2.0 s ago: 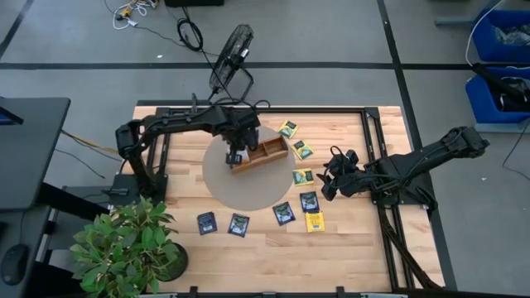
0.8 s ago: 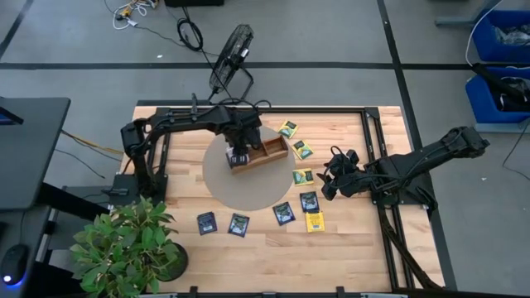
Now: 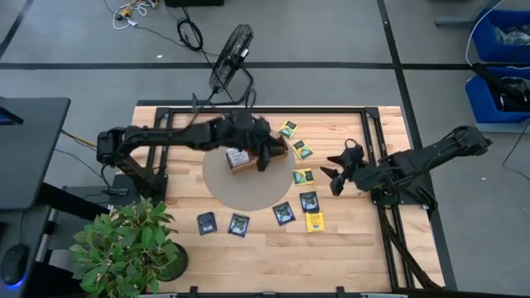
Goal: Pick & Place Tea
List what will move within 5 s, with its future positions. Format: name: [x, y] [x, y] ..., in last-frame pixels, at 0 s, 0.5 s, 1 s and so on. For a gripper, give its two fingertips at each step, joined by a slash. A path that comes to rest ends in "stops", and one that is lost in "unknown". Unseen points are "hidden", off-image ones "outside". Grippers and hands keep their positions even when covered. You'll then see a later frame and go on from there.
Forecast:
robot's left gripper: [283, 145]/[285, 151] [276, 166]/[278, 171] [237, 161]/[239, 166] [220, 159]/[222, 165] [215, 161]/[217, 167] [211, 153]/[213, 158] stops
robot's right gripper: [321, 167]/[327, 158] [327, 171]/[332, 162] [328, 178]/[331, 167] [328, 169]/[333, 158] [327, 189]/[331, 179] [317, 188]/[321, 178] [311, 195]/[313, 185] [312, 198]/[313, 188] [312, 198]/[314, 187] [310, 194]/[311, 193] [306, 191]/[306, 190]

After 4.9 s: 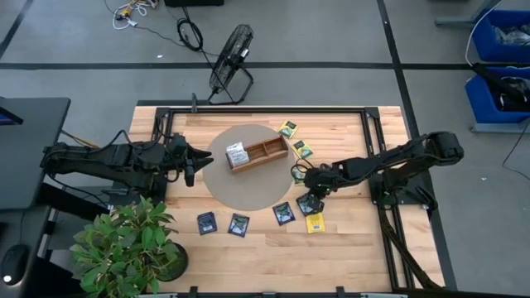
dark blue tea packet: [307, 204] [302, 199] [298, 194] [297, 194] [297, 202] [297, 208] [296, 209] [293, 206] [299, 204] [289, 178] [281, 151]
robot's right gripper: [308, 193]/[308, 193] [309, 187]/[309, 187] [304, 189]/[304, 189] [295, 195]/[297, 183] [294, 209]/[295, 198] [292, 208]/[294, 197] [293, 205]/[293, 194] [293, 205]/[293, 199] [295, 199]/[295, 199] [283, 171]/[283, 171] [276, 143]/[276, 143]

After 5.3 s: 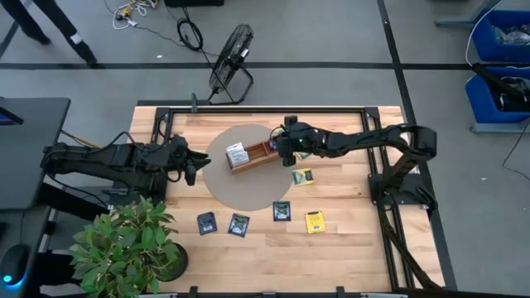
robot's right gripper: [273, 138]/[273, 138] [270, 138]/[270, 138] [269, 136]/[269, 136] [270, 138]/[270, 136] [270, 138]/[270, 132] [269, 158]/[268, 150] [280, 196]/[279, 187] [285, 205]/[285, 197] [287, 211]/[287, 202] stops

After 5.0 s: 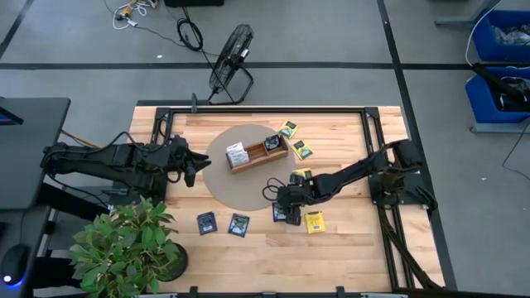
dark blue tea packet: [281, 212] [281, 212] [285, 211] [284, 201] [282, 183] [278, 155] [275, 143] stops
robot's right gripper: [284, 210]/[285, 200] [286, 206]/[286, 203] [289, 202]/[289, 201] [288, 195]/[288, 195] [287, 185]/[287, 185] [281, 154]/[281, 154] [278, 139]/[278, 139] [277, 139]/[277, 139] [276, 139]/[276, 139] [278, 135]/[278, 132] [274, 142]/[274, 134]

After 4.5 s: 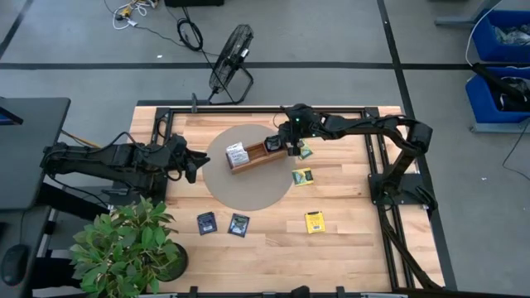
dark blue tea packet: [238, 225] [238, 225] [238, 225] [239, 225] [239, 225] [240, 225] [243, 225] [254, 227] [266, 230] stops
robot's left gripper: [207, 155]/[210, 158] [207, 155]/[210, 159] [216, 171]/[218, 176] [232, 197]/[232, 203] [235, 215]/[234, 222] [238, 212]/[236, 221] [237, 214]/[236, 222] [253, 219]/[252, 226] [274, 216]/[274, 224] [278, 209]/[279, 216] [252, 208]/[252, 215]
robot's right gripper: [278, 135]/[278, 132] [274, 142]/[274, 134] [280, 187]/[278, 178] [283, 208]/[283, 198] [289, 215]/[290, 206] [292, 216]/[293, 207] [292, 216]/[293, 206] [291, 215]/[292, 206] [288, 216]/[289, 207] [289, 230]/[290, 222] [278, 229]/[282, 220]

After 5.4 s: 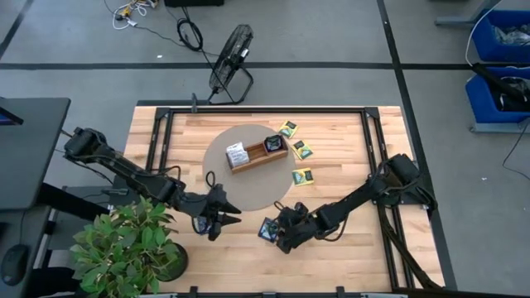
dark blue tea packet: [268, 230] [268, 230] [271, 232] [275, 233] [280, 224] [286, 212] [289, 209] [288, 209] [288, 208] [288, 203] [290, 198]
robot's left gripper: [241, 213]/[241, 220] [238, 215]/[238, 223] [237, 216]/[238, 223] [237, 215]/[237, 223] [237, 215]/[237, 223] [235, 200]/[236, 207] [226, 186]/[227, 194] stops
robot's right gripper: [274, 233]/[280, 221] [276, 230]/[283, 220] [279, 225]/[280, 225] [281, 225]/[281, 225] [283, 221]/[283, 221] [281, 202]/[281, 202] [291, 207]/[291, 202] [290, 209]/[290, 196] [289, 209]/[289, 197] [289, 204]/[289, 204] [286, 182]/[286, 182]

